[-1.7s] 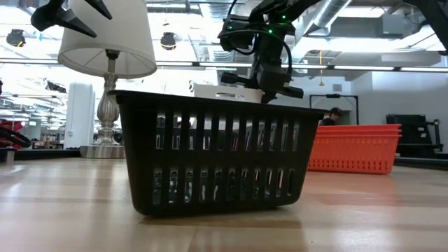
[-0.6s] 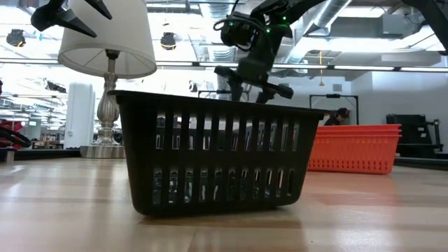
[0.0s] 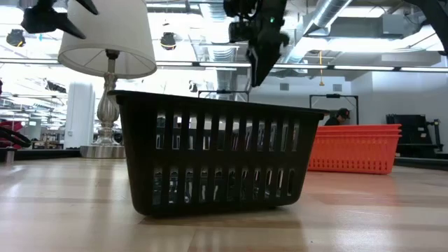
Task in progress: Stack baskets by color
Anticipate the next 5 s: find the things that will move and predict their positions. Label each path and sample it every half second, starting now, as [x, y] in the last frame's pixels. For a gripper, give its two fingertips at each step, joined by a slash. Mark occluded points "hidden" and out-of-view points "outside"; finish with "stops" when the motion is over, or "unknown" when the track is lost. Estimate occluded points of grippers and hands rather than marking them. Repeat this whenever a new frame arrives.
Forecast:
black slotted basket: [217, 152] [217, 152] [217, 152] [286, 154] [373, 157] [443, 160] stops
white plastic bin: hidden hidden hidden hidden hidden [204, 132] [204, 132] [204, 132] [212, 107] [224, 59] [229, 60]
robot's left gripper: [86, 39]/[98, 17] [52, 44]/[31, 7] outside outside [139, 172]/[117, 174] [215, 104]/[210, 97] outside outside outside outside outside
robot's right gripper: [258, 86]/[255, 87] [291, 73]/[287, 81] [308, 37]/[301, 50] outside/[317, 11] outside/[323, 1] outside/[317, 6] [274, 26]/[278, 45] [242, 103]/[246, 117] [229, 171]/[231, 172] [225, 63]/[225, 63] [243, 110]/[243, 110]

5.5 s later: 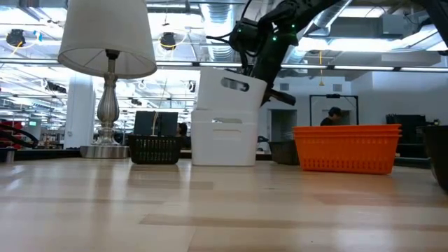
black slotted basket: [444, 160] [444, 160] [444, 160] [444, 160] [444, 160] [444, 160] [444, 160] [443, 143] [350, 71] [314, 94] [306, 126]
white plastic bin: [230, 96] [228, 102] [225, 113] [226, 119] [226, 121] stops
robot's right gripper: [244, 120]/[244, 120] [241, 118]/[244, 120] [238, 117]/[246, 121] [237, 115]/[252, 122] [315, 72]/[328, 78] outside outside outside [375, 53]/[375, 54] [328, 95]/[328, 96] [317, 132]/[317, 132]

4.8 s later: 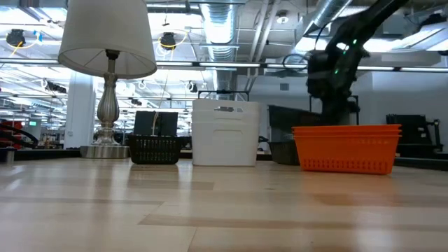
black slotted basket: [307, 122] [305, 131] [307, 134] [305, 149] stops
black slotted basket: [155, 150] [155, 150] [155, 150] [155, 150] [155, 150] [155, 150] [148, 150] [138, 150] [142, 150] [144, 150] [158, 151]
robot's left gripper: outside outside outside outside outside [136, 73]/[144, 71] [159, 137]/[163, 141] [138, 161]/[140, 149] [243, 53]/[245, 17] [127, 76]/[135, 62] [97, 145]/[112, 140]
robot's right gripper: [322, 123]/[322, 124] [320, 133]/[320, 133] [324, 135]/[325, 136] [324, 134]/[329, 137] [313, 107]/[319, 112] [297, 52]/[301, 58] [297, 47]/[301, 54] [298, 45]/[302, 53] [296, 40]/[301, 49] [307, 39]/[311, 48] [313, 34]/[318, 44]

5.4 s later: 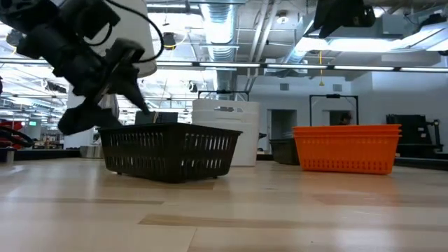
black slotted basket: [169, 152] [169, 152] [169, 152] [169, 152] [170, 152] [170, 152] [175, 151] [180, 151] [174, 131] [164, 108] [202, 76]
robot's left gripper: [133, 135]/[149, 115] [156, 123]/[170, 99] [113, 107]/[127, 92] [103, 108]/[119, 94] [134, 40]/[144, 16] [126, 26]/[134, 2] [122, 32]/[131, 10] [122, 26]/[131, 3] [121, 23]/outside [121, 23]/[128, 0] [111, 12]/outside
robot's right gripper: [315, 28]/[321, 38] [278, 45]/[287, 55] [224, 111]/[235, 118] [214, 144]/[224, 148] [202, 94]/[211, 101] [199, 133]/[208, 138] [202, 137]/[211, 142] [218, 145]/[219, 146] [207, 130]/[207, 130] [196, 101]/[196, 101] [223, 48]/[223, 49]

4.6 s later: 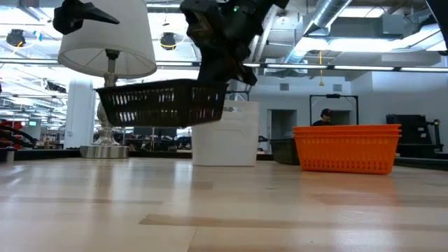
black slotted basket: [162, 103] [211, 69] [260, 35] [299, 26] [302, 91] [309, 119] [311, 127] [308, 131] [306, 136] stops
robot's left gripper: [120, 23]/outside [109, 11]/outside [110, 13]/outside [109, 15]/outside [107, 19]/outside [106, 22]/[114, 2] [106, 23]/[114, 3] [106, 22]/[114, 2] [109, 15]/outside outside outside
robot's right gripper: [198, 95]/[198, 95] [237, 36]/[237, 36] outside [315, 22]/[315, 22] [307, 85]/[307, 85] [308, 109]/[307, 109] [306, 119]/[304, 120] [303, 110]/[298, 113] [279, 28]/[278, 32] outside outside

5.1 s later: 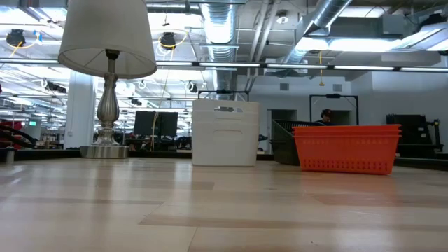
black slotted basket: [304, 150] [304, 150] [304, 150] [304, 150] [305, 151] [313, 151] [317, 151] stops
black slotted basket: [305, 137] [305, 137] [305, 137] [305, 137] [307, 136] [314, 133] [317, 136] [316, 147] stops
black slotted basket: [302, 153] [302, 153] [302, 153] [302, 153] [304, 153] [312, 154] [316, 155] stops
stack of orange baskets: [346, 148] [346, 148] [346, 148] [346, 148] [349, 149] [357, 149] stops
robot's left gripper: outside outside [120, 1]/outside [119, 4]/outside [118, 7]/outside [117, 7]/outside [117, 7]/outside [117, 7]/outside outside outside [113, 1]/outside
robot's right gripper: outside [287, 64]/[287, 69] [312, 118]/[317, 121] [326, 117]/[331, 119] [320, 136]/[325, 137] [325, 128]/[326, 128] [325, 130]/[326, 131] [318, 124]/[324, 127] [294, 31]/[298, 42] outside outside

